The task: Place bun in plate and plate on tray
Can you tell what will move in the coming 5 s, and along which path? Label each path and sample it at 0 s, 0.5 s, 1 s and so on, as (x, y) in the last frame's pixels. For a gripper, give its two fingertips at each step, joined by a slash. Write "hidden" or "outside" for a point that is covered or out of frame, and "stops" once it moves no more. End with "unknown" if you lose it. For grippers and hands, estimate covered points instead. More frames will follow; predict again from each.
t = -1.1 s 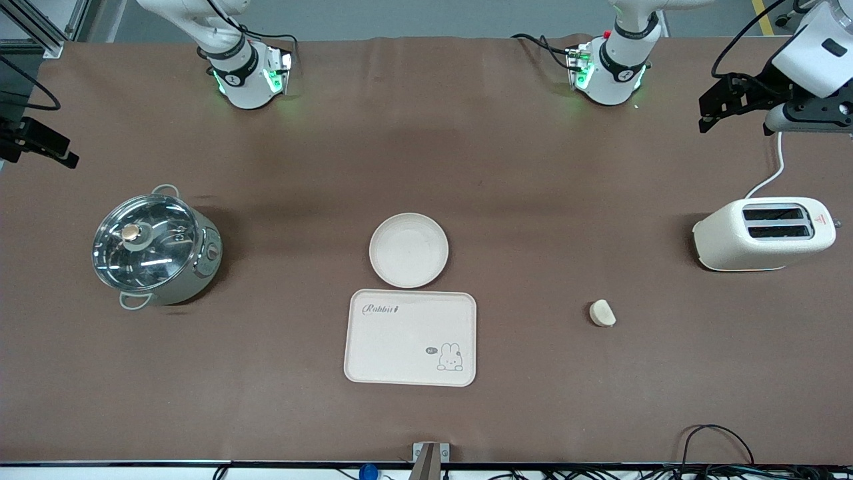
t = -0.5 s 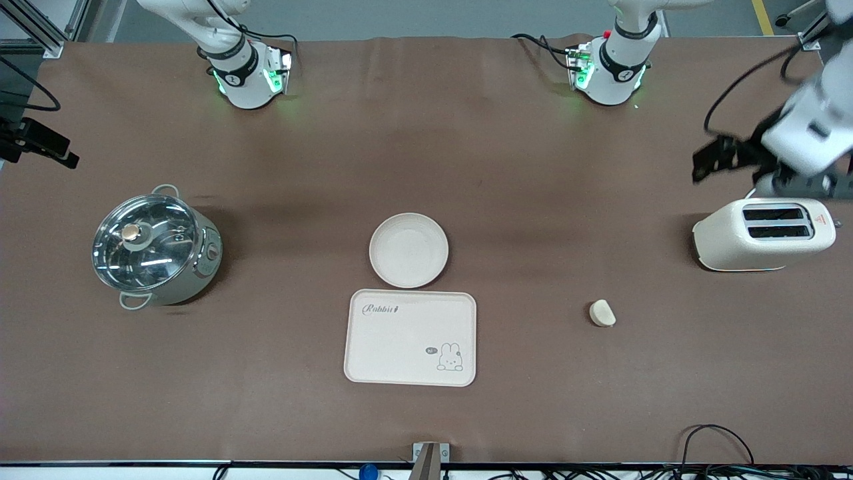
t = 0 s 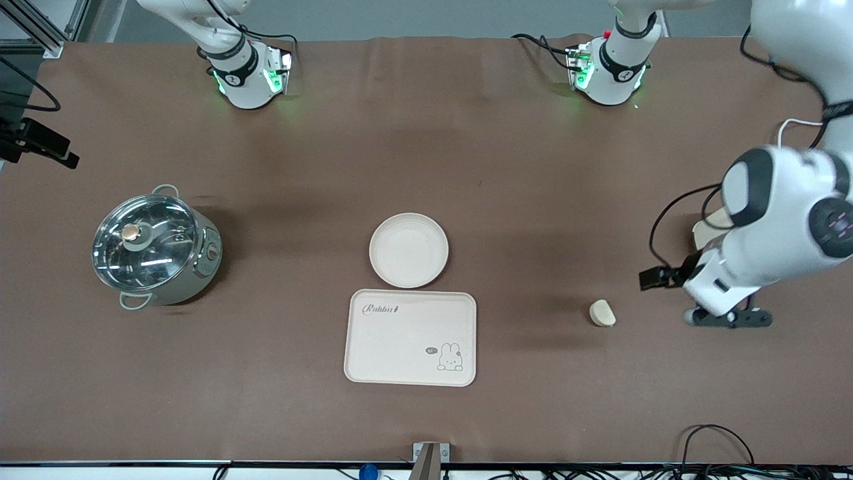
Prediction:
small white bun: (602, 313) hidden hidden hidden hidden hidden hidden (428, 241) (428, 257) (429, 277) (430, 300)
round cream plate: (409, 249) (409, 249) (409, 249) (409, 249) (409, 249) (409, 249) (409, 249) (409, 249) (410, 266) (410, 288) (411, 311)
robot's left gripper: (642, 288)/(685, 289) (604, 318)/(639, 310) (586, 322)/(613, 313) (563, 312)/(574, 307) (434, 248)/(448, 242) (407, 246)/(433, 236) (430, 263)/(465, 246) (573, 247)/(622, 232) (714, 179)/(774, 176) (708, 117)/(766, 119) (702, 124)/(760, 125)
robot's right gripper: (22, 159)/(75, 164) (60, 171)/(107, 173) (208, 228)/(240, 228) (290, 239)/(319, 240) (338, 233)/(366, 234) (354, 236)/(378, 237) (364, 241)/(376, 241) (373, 244)/(376, 244) (376, 245)/(377, 245) (379, 274)/(380, 274) (374, 305)/(375, 305)

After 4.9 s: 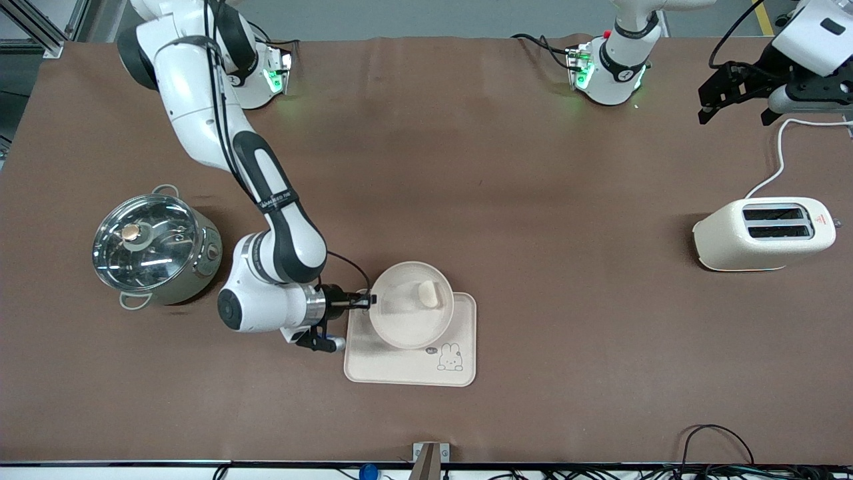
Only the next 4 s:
small white bun: (429, 293) (430, 314) (428, 320) stops
round cream plate: (411, 305) (411, 325) (409, 331) stops
robot's left gripper: (703, 119)/(761, 121) (700, 136)/(757, 138) (701, 138)/(759, 140) (702, 139)/(759, 141) (701, 139)/(759, 141) (695, 136)/(753, 139) (694, 133)/(752, 136) stops
robot's right gripper: (374, 298)/(375, 298) (375, 315)/(376, 315) (372, 323)/(373, 324) (371, 324)/(373, 324) (361, 317)/(385, 318) (281, 297)/(319, 298) (163, 230)/(210, 232) (76, 204)/(123, 210) (44, 196)/(93, 201)

